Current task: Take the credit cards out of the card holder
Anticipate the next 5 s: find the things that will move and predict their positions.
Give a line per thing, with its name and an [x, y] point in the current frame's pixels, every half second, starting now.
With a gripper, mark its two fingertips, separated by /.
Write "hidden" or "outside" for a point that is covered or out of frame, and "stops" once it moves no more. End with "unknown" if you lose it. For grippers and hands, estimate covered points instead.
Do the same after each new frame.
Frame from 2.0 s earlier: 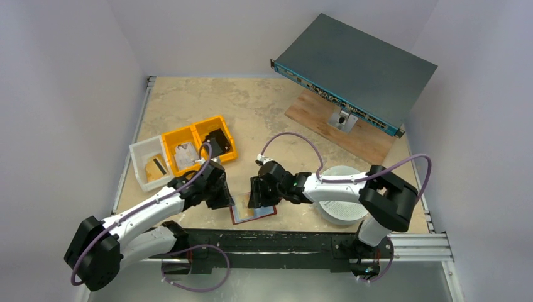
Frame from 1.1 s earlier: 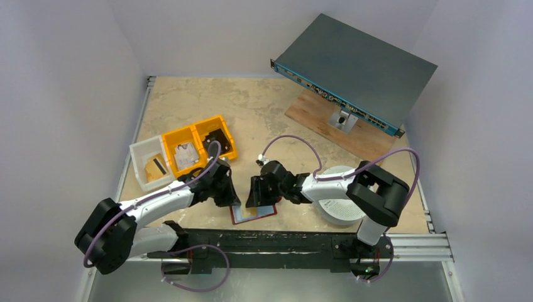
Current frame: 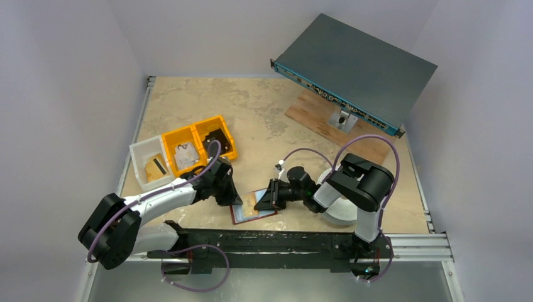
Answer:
gold credit card: [250, 205] [251, 204] [252, 204] [252, 204] [252, 204] [252, 204] [256, 202] [258, 201] stops
robot's left gripper: [241, 202]/[241, 202] [241, 202]/[241, 202] [239, 202]/[239, 201] [239, 201]/[239, 201] [239, 201]/[239, 201] [239, 201]/[239, 201] [238, 201]/[238, 201] [236, 201]/[236, 201] [243, 196]/[244, 195] [250, 201]/[251, 201] [252, 201]/[253, 200]
robot's right gripper: [254, 207]/[256, 208] [256, 207]/[257, 207] [260, 204]/[261, 204] [258, 202]/[262, 204] [256, 202]/[258, 203] [257, 203]/[258, 203] [264, 200]/[265, 200] [267, 200]/[267, 200] [266, 200]/[267, 200] [261, 198]/[267, 200] [259, 199]/[261, 200]

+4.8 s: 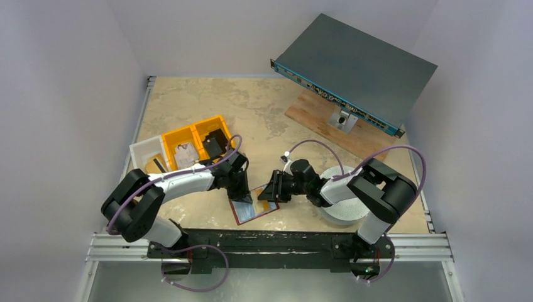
gold credit card: [261, 200] [262, 199] [270, 197] [262, 186] [257, 182] [245, 177] [229, 171] [184, 167] [158, 166] stops
robot's left gripper: [251, 201]/[251, 201] [253, 200]/[253, 200] [246, 200]/[247, 200] [239, 185]/[247, 182] [247, 185]/[252, 183] [252, 181]/[253, 181] [235, 176]/[235, 176] [176, 163]/[176, 163] [150, 154]/[150, 154] [142, 157]/[155, 154] [168, 155]/[187, 148]
robot's right gripper: [258, 198]/[263, 200] [262, 198]/[263, 198] [269, 196]/[270, 197] [260, 185]/[261, 186] [254, 182]/[254, 182] [255, 181]/[256, 182] [254, 174]/[267, 177] [263, 179]/[281, 178] [267, 184]/[285, 181] [267, 184]/[286, 181] [262, 187]/[284, 182]

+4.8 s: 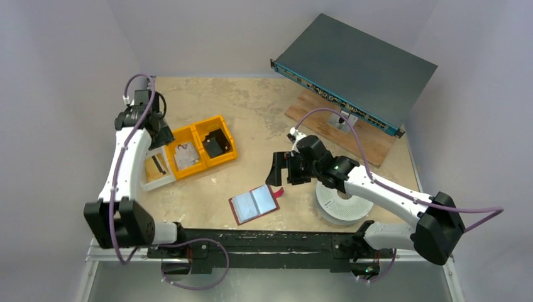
robot's left gripper: [148, 152]/[166, 144] [201, 183]/[219, 178] [212, 197]/[227, 190] [216, 201]/[230, 194] [221, 203]/[233, 196] [232, 203]/[239, 199] [242, 204]/[248, 201] [243, 204]/[244, 203] [240, 204]/[241, 203] [246, 200]/[247, 200] [256, 197]/[259, 195]
robot's right gripper: [266, 182]/[287, 179] [253, 200]/[272, 193] [242, 210]/[260, 200] [243, 209]/[257, 202] [249, 205]/[252, 204] [250, 205]/[252, 205] [249, 206]/[250, 205] [249, 205]/[251, 205] [248, 201]/[256, 200] [254, 195]/[263, 193] [261, 188]/[271, 186]

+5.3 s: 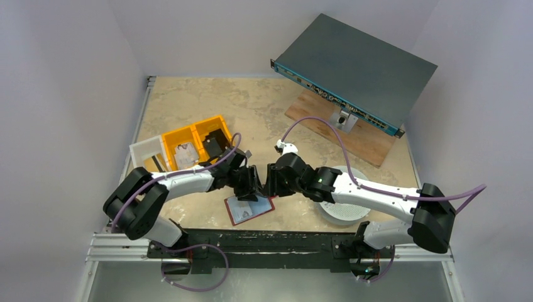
robot's left gripper: [258, 199]/[266, 196] [256, 194]/[266, 190] [229, 189]/[240, 185] [222, 203]/[230, 199] [230, 204]/[233, 202] [232, 204]/[234, 203] stops
robot's right gripper: [265, 189]/[274, 188] [265, 190]/[274, 189] [258, 194]/[268, 191] [242, 205]/[253, 201] [241, 210]/[251, 206] [242, 208]/[252, 205] [243, 208]/[251, 207] [248, 210]/[252, 210] [251, 209]/[252, 210] [253, 208]/[254, 209] [258, 207]/[258, 208]

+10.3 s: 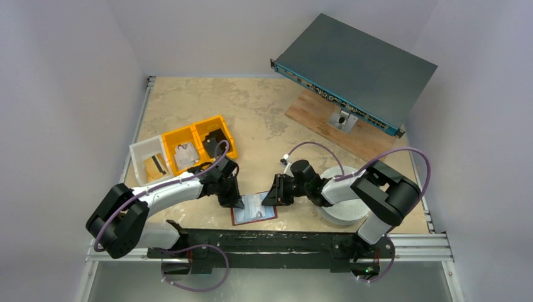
silver credit card: [256, 207] [256, 207] [256, 207] [258, 206] [262, 206] [264, 199] [264, 189] [247, 174] [230, 166] [213, 162] [196, 157]
robot's left gripper: [242, 206]/[243, 206] [240, 205]/[241, 205] [244, 200]/[244, 199] [247, 204]/[247, 204] [247, 204]/[247, 204] [246, 205]/[247, 205] [237, 195]/[245, 193] [224, 177]/[234, 173] [235, 178]/[239, 175] [237, 176]/[237, 176] [206, 168]/[207, 168]
robot's right gripper: [263, 202]/[265, 203] [260, 201]/[263, 202] [259, 201]/[263, 202] [259, 202]/[262, 202] [264, 202]/[264, 202] [271, 200]/[272, 200] [270, 187]/[271, 187] [250, 169]/[250, 169] [242, 165]/[242, 165] [237, 164]/[246, 169] [246, 168]/[262, 170]

